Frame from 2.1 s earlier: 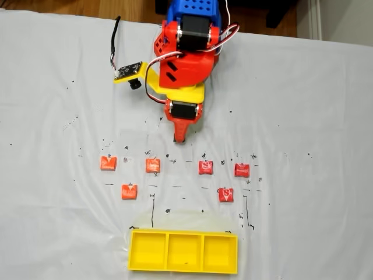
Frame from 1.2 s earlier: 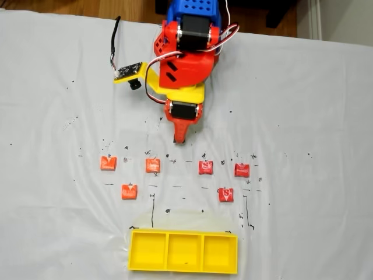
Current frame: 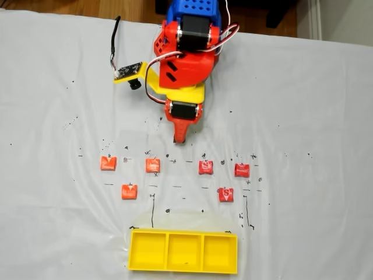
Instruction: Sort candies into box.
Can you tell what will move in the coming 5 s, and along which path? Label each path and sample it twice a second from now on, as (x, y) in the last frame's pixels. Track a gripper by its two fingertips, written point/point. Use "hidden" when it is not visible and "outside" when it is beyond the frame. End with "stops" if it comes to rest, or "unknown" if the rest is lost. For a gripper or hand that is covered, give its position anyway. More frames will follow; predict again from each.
gripper: (183, 138)/(183, 138) (183, 138)/(183, 138) (194, 135)/(194, 135) (209, 135)/(209, 135) (248, 158)/(248, 158) (255, 168)/(276, 166) (256, 174)/(295, 169) (258, 173)/(306, 167) (261, 178)/(303, 172) (261, 181)/(281, 178) (260, 183)/(273, 181)

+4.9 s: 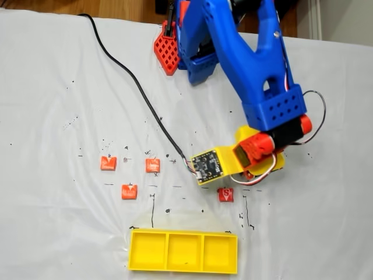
gripper: (263, 181)/(276, 179) (242, 224)/(258, 223) (231, 254)/(247, 254) (235, 264)/(250, 264) (238, 264)/(272, 265) (238, 251)/(242, 251) (246, 212)/(247, 212) (245, 210)/(275, 206) (240, 206)/(274, 201) (241, 214)/(272, 209) (241, 212)/(254, 211)

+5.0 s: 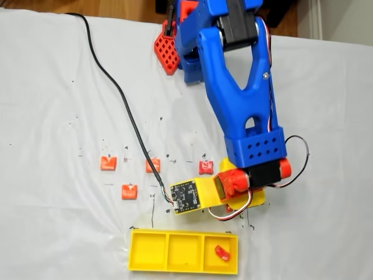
gripper: (241, 212)/(254, 211) (232, 231)/(247, 230) (198, 272)/(214, 273) (191, 263)/(206, 264) (191, 262)/(224, 264) (192, 260)/(221, 261) (204, 219)/(204, 219) (205, 173)/(220, 170) (210, 178)/(247, 172) (212, 174)/(251, 167) (216, 180)/(253, 172)

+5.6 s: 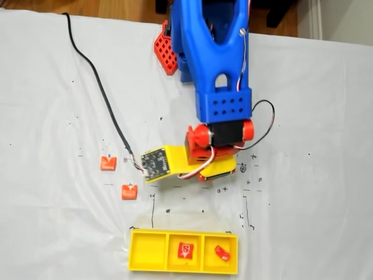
gripper: (216, 185)/(226, 184) (186, 223)/(199, 223) (154, 259)/(167, 260) (152, 262)/(165, 262) (153, 260)/(191, 262) (154, 250)/(167, 250) (156, 195)/(157, 195) (149, 174)/(179, 168) (150, 175)/(186, 166) (150, 176)/(187, 167) (155, 182)/(170, 179)

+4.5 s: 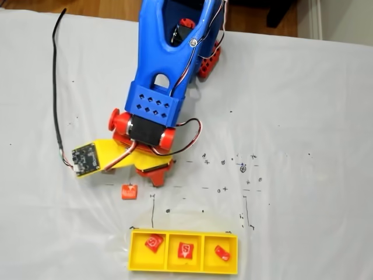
gripper: (150, 176)/(187, 167) (155, 182)/(170, 179) (152, 187)/(165, 184) (175, 218)/(189, 218) (217, 244)/(232, 243) (227, 262)/(242, 261) (232, 266)/(247, 266) (231, 266)/(250, 265) (230, 262)/(272, 260) (207, 243)/(211, 243) (159, 208)/(159, 208)

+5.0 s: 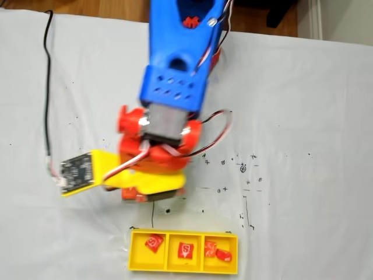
orange wrapped candy: (129, 192) hidden hidden hidden hidden hidden hidden hidden hidden hidden (177, 256)
gripper: (159, 208)/(159, 208) (125, 204)/(126, 204) (126, 204)/(157, 198) (132, 202)/(173, 193) (130, 211)/(170, 202) (130, 212)/(146, 209) (136, 223)/(148, 221) (175, 252)/(190, 252) (193, 262)/(207, 261) (193, 269)/(217, 267) (191, 270)/(236, 268)

